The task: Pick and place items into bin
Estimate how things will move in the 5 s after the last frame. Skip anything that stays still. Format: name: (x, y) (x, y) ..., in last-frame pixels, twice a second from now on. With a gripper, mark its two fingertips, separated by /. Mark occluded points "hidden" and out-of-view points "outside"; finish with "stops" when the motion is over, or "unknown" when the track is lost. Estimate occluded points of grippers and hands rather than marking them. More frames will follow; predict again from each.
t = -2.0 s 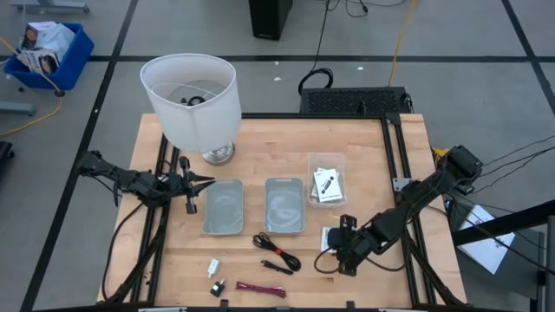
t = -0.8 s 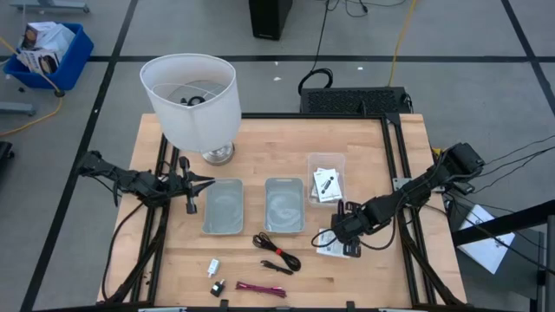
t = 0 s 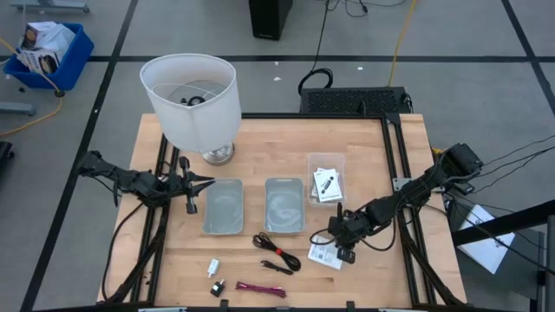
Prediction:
white labeled packet: (326, 252) (313, 250) (319, 215) (330, 174) (329, 179) (330, 180) (330, 182) stops
robot's right gripper: (338, 241)/(338, 241) (324, 242)/(324, 242) (334, 210)/(334, 210) (345, 175)/(345, 175) (340, 176)/(340, 176) (340, 182)/(340, 182) (342, 187)/(342, 187) (337, 189)/(343, 188) (329, 180)/(338, 177) (324, 175)/(325, 174) (323, 186)/(323, 186)

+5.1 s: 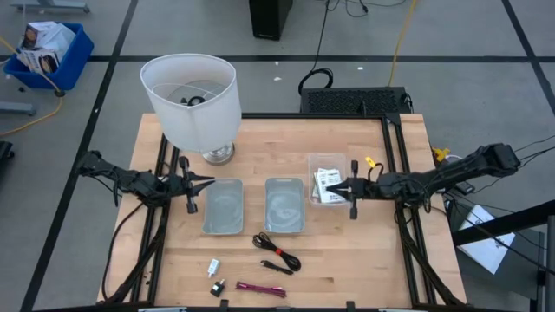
white labeled packet: (330, 186) (330, 186) (330, 186) (330, 186) (330, 185) (330, 184) (335, 188) (340, 198) (342, 204) stops
clear plastic bin with booklets: (327, 179) (327, 179) (327, 179) (327, 179) (327, 178) (328, 177) (332, 181) (337, 191) (340, 197) stops
robot's right gripper: (326, 187)/(326, 187) (333, 188)/(333, 188) (334, 199)/(334, 195) (331, 210)/(330, 199) (329, 206)/(329, 198) (330, 201)/(330, 201) (334, 208)/(334, 208) (339, 217)/(339, 217) (341, 225)/(341, 225) (342, 228)/(342, 227) (342, 232)/(342, 223)

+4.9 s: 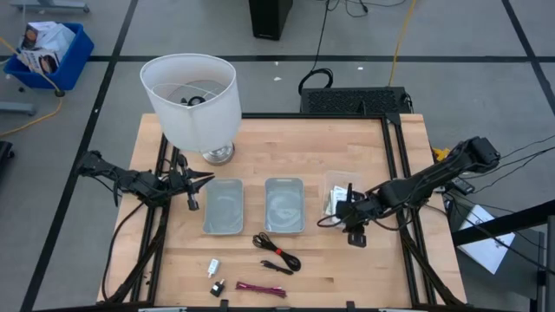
black cable with red tie: (277, 251) (277, 251) (277, 251) (277, 251) (277, 251) (277, 251) (277, 251) (278, 252) (278, 253) (280, 245) (287, 214)
robot's left gripper: (213, 174)/(214, 176) (213, 174)/(214, 176) (214, 178)/(215, 181) (229, 196)/(229, 196) (261, 239)/(261, 239) (287, 251)/(284, 263) (285, 261)/(282, 269) (284, 252)/(280, 263) (284, 250)/(280, 260) (281, 260)/(281, 262) (289, 222)/(289, 224)
robot's right gripper: (342, 231)/(342, 224) (338, 230)/(336, 218) (333, 208)/(333, 206) (339, 188)/(339, 188) (340, 182)/(340, 182) stops

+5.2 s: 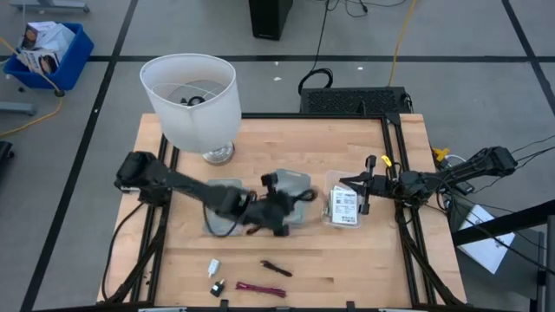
robot's left gripper: (294, 197)/(295, 199) (294, 188)/(295, 189) (288, 184)/(289, 186) (291, 189)/(295, 193) (291, 189)/(297, 199) (273, 201)/(273, 202) (262, 196)/(263, 197) (260, 202)/(260, 203) (264, 211)/(264, 211) (260, 206)/(260, 207) (255, 256)/(255, 258)

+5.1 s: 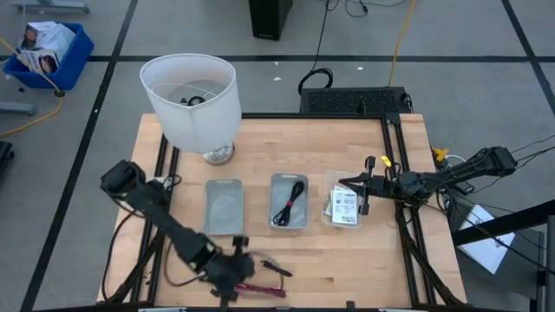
magenta cable bundle: (261, 289) (261, 289) (261, 289) (269, 265) (284, 225) (294, 195) (288, 205) (289, 199) (288, 201) (288, 206) (287, 210)
robot's left gripper: (255, 271)/(254, 273) (250, 289)/(248, 297) (252, 278)/(247, 293) (250, 283)/(249, 286) (274, 240)/(274, 242) (288, 201)/(289, 202) (279, 213)/(280, 214) (278, 205)/(279, 205) (280, 203)/(281, 204) (278, 202)/(283, 205) (279, 226)/(279, 235)

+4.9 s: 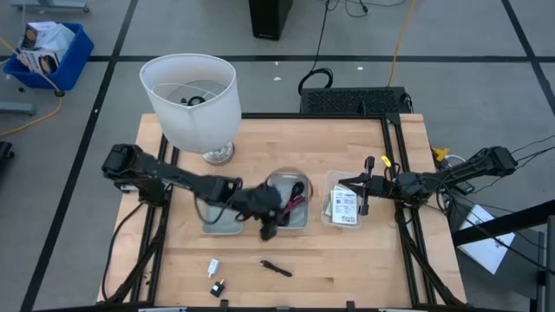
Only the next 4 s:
small black cable: (277, 268) (277, 268) (277, 268) (277, 268) (277, 268) (287, 215) (290, 204) (292, 205) (293, 209)
robot's left gripper: (284, 213)/(285, 221) (271, 263)/(268, 273) (269, 260)/(266, 269) (270, 259)/(264, 273) (269, 265)/(268, 268) (288, 207)/(289, 210) (287, 205)/(289, 207) (287, 205)/(292, 210) (285, 199)/(291, 213)

